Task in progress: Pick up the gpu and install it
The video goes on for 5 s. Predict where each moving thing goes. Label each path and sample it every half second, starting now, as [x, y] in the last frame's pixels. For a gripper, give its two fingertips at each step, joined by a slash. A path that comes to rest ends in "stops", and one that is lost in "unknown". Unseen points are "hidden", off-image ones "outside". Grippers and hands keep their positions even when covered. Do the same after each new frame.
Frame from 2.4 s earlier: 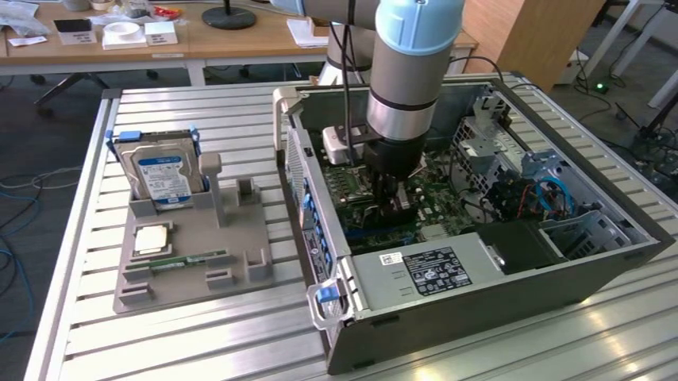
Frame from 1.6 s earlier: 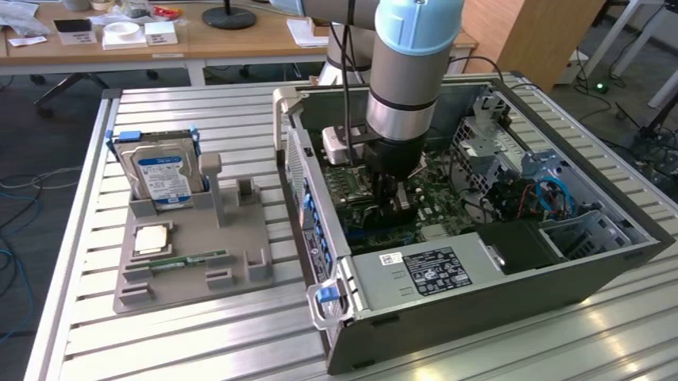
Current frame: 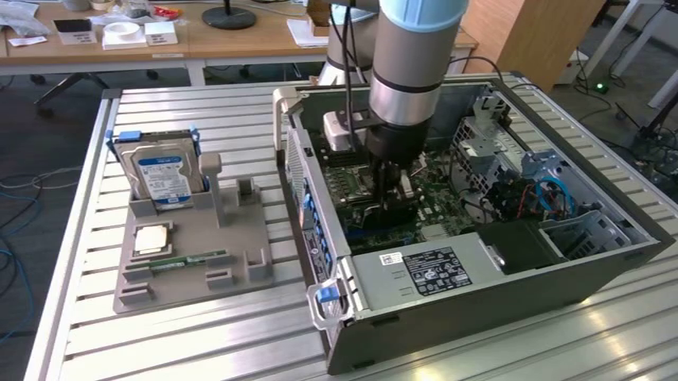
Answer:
gripper: [377, 201]/[383, 216] [380, 192]/[386, 207] [382, 185]/[389, 200] [383, 178]/[390, 194] [382, 179]/[389, 194] [385, 178]/[392, 193] [388, 178]/[395, 193] [388, 178]/[395, 193] [388, 178]/[395, 193] [389, 180]/[394, 190] [391, 185]/[392, 186]

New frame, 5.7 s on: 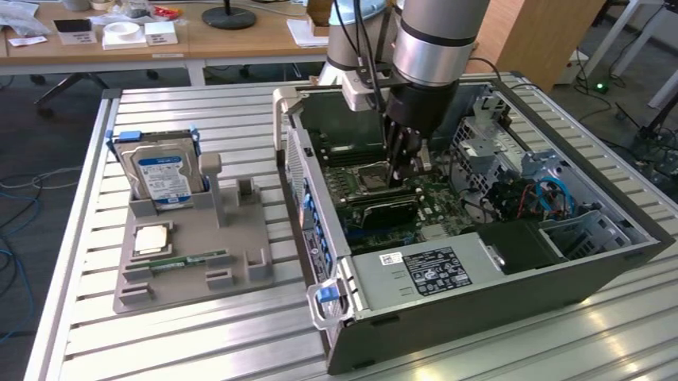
gripper: [391, 186]/[392, 186] [390, 190]/[390, 190] [389, 192]/[389, 193] [387, 191]/[387, 191] [384, 193]/[384, 193] [383, 196]/[384, 196] [383, 199]/[383, 199] stops

